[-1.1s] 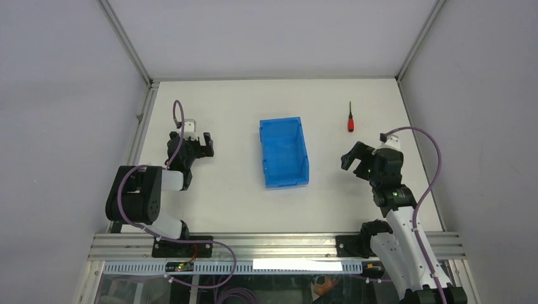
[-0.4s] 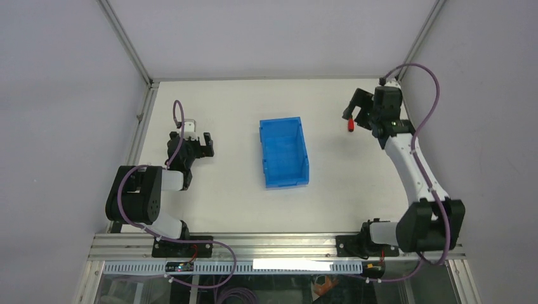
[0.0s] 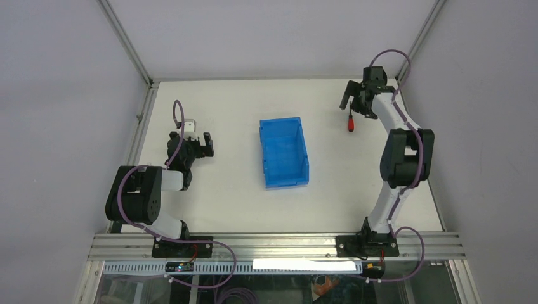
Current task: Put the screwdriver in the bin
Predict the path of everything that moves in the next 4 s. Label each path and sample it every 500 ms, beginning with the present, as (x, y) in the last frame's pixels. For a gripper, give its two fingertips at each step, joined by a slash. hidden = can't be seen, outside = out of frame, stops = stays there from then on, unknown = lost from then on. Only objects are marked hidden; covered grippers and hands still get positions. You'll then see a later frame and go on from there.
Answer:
red-handled screwdriver: (351, 118) (350, 118) (356, 112) (349, 106) (302, 117) (283, 149) (281, 160) stops
robot's right gripper: (344, 108)/(366, 115) (344, 124)/(360, 128) (353, 126)/(356, 126) (359, 103)/(363, 104) (297, 120)/(301, 119) (283, 160)/(287, 159) (278, 168)/(286, 167) (274, 141)/(298, 137) (347, 124)/(375, 130)

